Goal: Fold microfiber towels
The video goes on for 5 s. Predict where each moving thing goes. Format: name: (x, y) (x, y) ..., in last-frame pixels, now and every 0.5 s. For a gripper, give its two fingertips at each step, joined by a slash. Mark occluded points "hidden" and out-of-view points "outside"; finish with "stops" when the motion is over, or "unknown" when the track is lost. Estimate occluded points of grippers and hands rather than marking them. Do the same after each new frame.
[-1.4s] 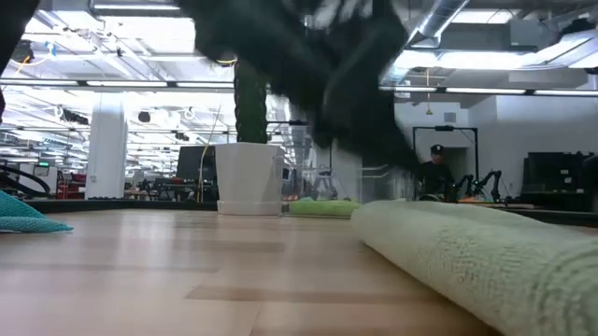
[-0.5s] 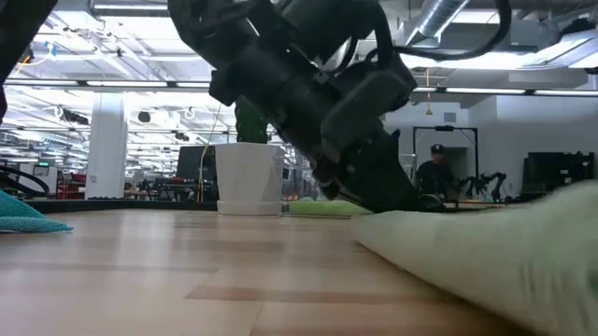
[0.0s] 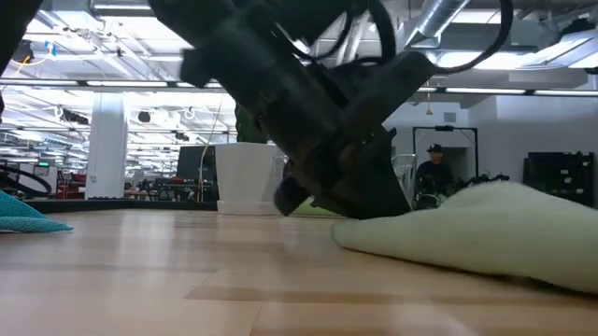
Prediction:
pale green towel: (491, 233) (509, 235) (527, 236) (543, 236) (549, 233) (551, 231) (551, 231) (531, 229) (482, 223) (440, 221) (416, 219)
robot's left gripper: (413, 239)/(413, 239) (487, 102)/(487, 102) (437, 121)/(437, 121) (407, 117)/(407, 117) (397, 25)/(399, 19) (437, 134)/(471, 84) (423, 165)/(459, 122) (404, 171)/(441, 133) (332, 148)/(364, 122) (247, 130)/(276, 111) (214, 157)/(237, 124)
robot's right gripper: outside outside outside outside outside outside outside outside (546, 227)/(595, 240) (480, 219)/(515, 230) (465, 216)/(494, 226)

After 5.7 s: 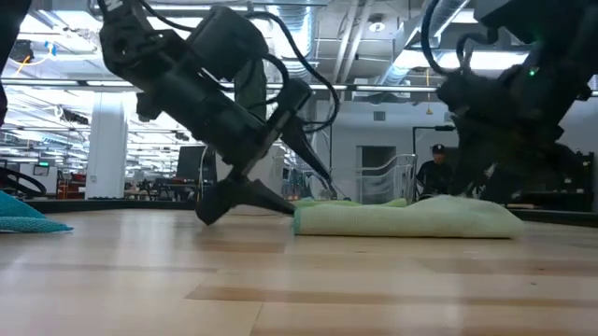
pale green towel: (409, 218) (409, 218) (409, 218) (409, 218) (409, 218) (401, 217) (393, 207) (381, 138) (367, 127) (360, 150) (366, 180)
robot's left gripper: (303, 213)/(330, 180) (315, 183)/(340, 141) (284, 209)/(313, 178) (288, 227)/(318, 197) (294, 233)/(323, 203) (301, 234)/(328, 208) (322, 211)/(323, 210) (326, 131)/(327, 130) (323, 115)/(323, 115) (322, 145)/(322, 145) (315, 151)/(322, 149)
robot's right gripper: (449, 194)/(477, 208) (451, 197)/(478, 209) (445, 195)/(473, 209) (465, 201)/(495, 216) (444, 211)/(476, 233) (420, 218)/(448, 239) (429, 224)/(431, 226) (403, 130)/(404, 133) (388, 117)/(390, 119) (388, 157)/(390, 158) (390, 167)/(393, 168)

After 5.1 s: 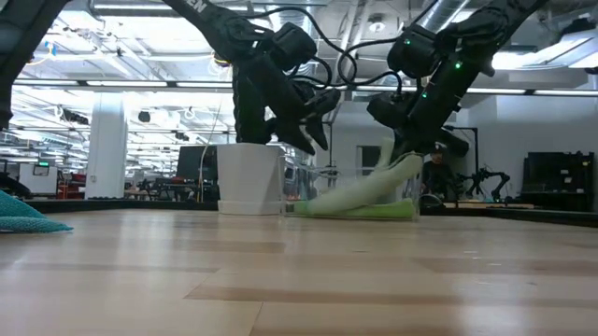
pale green towel: (367, 187) (377, 189) stops
teal towel: (17, 216) (17, 216) (17, 216) (17, 216) (17, 216) (17, 216) (13, 216) (33, 187) (86, 73) (126, 102) (158, 127)
clear plastic bin: (351, 189) (363, 189) stops
lime green towel: (354, 209) (366, 210) stops
robot's left gripper: (314, 152)/(324, 148) (324, 145)/(341, 134) (345, 117)/(362, 103) (258, 31)/(272, 10) (125, 95)/(135, 93) (77, 195)/(69, 203) (30, 226)/(5, 234) (86, 181)/(85, 181) (198, 0)/(198, 0) outside outside
robot's right gripper: (390, 167)/(393, 168) (392, 172)/(398, 173) (406, 147)/(426, 148) (431, 94)/(445, 106) (441, 120)/(451, 128) (442, 172)/(446, 172) (440, 185)/(444, 182) (418, 176)/(426, 176) (311, 47)/(321, 75) (283, 23)/(294, 51) (247, 113)/(259, 122)

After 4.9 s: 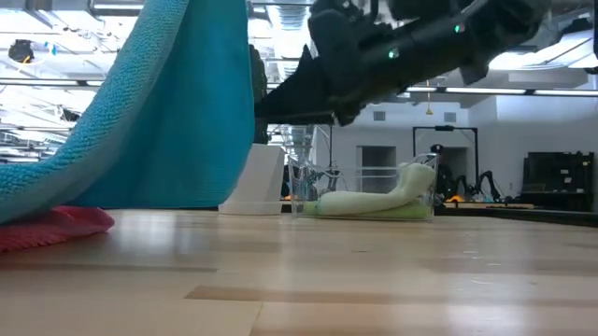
teal towel: (159, 126) (152, 130) (155, 129) (152, 128) (131, 105) (145, 110) (226, 106) (356, 116) (369, 117) (370, 112) (371, 107)
robot's left gripper: outside outside outside outside outside outside outside (308, 7)/(308, 7) (302, 24)/(302, 24) (295, 36)/(295, 36) (284, 1)/(284, 1)
robot's right gripper: (255, 111)/(267, 118) (245, 136)/(251, 137) (247, 139)/(249, 138) (245, 134)/(245, 133) (242, 127)/(243, 126) (247, 129)/(247, 129) (387, 0)/(387, 0) outside (439, 10)/(439, 10) (435, 13)/(435, 12) outside

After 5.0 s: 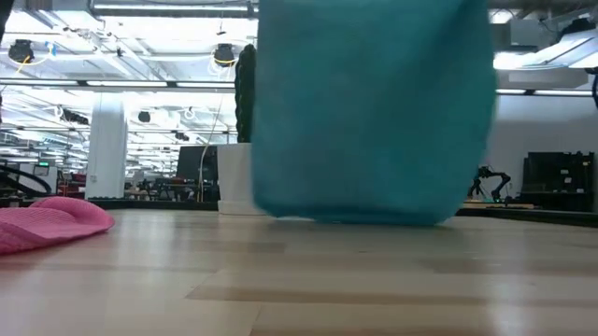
teal towel: (371, 107) (386, 143) (369, 177) (357, 194) (349, 194) (349, 202) (355, 216) (352, 223) stops
robot's left gripper: (284, 1)/(284, 1) (260, 83)/(260, 83) (267, 95)/(267, 95) (246, 140)/(246, 140) (240, 133)/(240, 133) (252, 141)/(252, 143) (255, 169)/(253, 179) (231, 136)/(229, 147) (267, 114)/(266, 116) (264, 175)/(261, 178) (256, 192)/(250, 194)
robot's right gripper: outside (571, 57)/(570, 58) (482, 145)/(482, 144) (453, 163)/(453, 163) (444, 163)/(444, 162) (441, 167)/(441, 164) (437, 183)/(438, 180) (426, 189)/(433, 181) (437, 131)/(441, 133) (440, 101)/(445, 111) (429, 117)/(437, 121)

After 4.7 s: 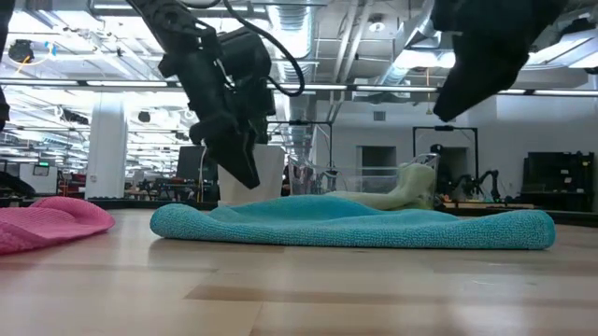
teal towel: (352, 224) (352, 224) (352, 225) (352, 228) (352, 228) (352, 228) (337, 226) (326, 224) (312, 216) (293, 218) (290, 220)
robot's left gripper: (258, 184)/(254, 186) (254, 196)/(246, 199) (250, 215)/(241, 220) (251, 210)/(246, 215) (252, 208)/(251, 210) (248, 218)/(238, 226) (240, 224)/(240, 225) (235, 195)/(235, 195) (219, 169)/(219, 169) (199, 180)/(199, 180) (188, 189)/(188, 189)
robot's right gripper: (435, 113)/(441, 119) (429, 117)/(437, 122) (429, 117)/(437, 122) (430, 118)/(438, 122) (439, 114)/(444, 119) (445, 111)/(449, 117) (445, 110)/(449, 117) (449, 108)/(452, 116) (448, 104)/(451, 114) (453, 102)/(454, 113) (456, 98)/(458, 110)

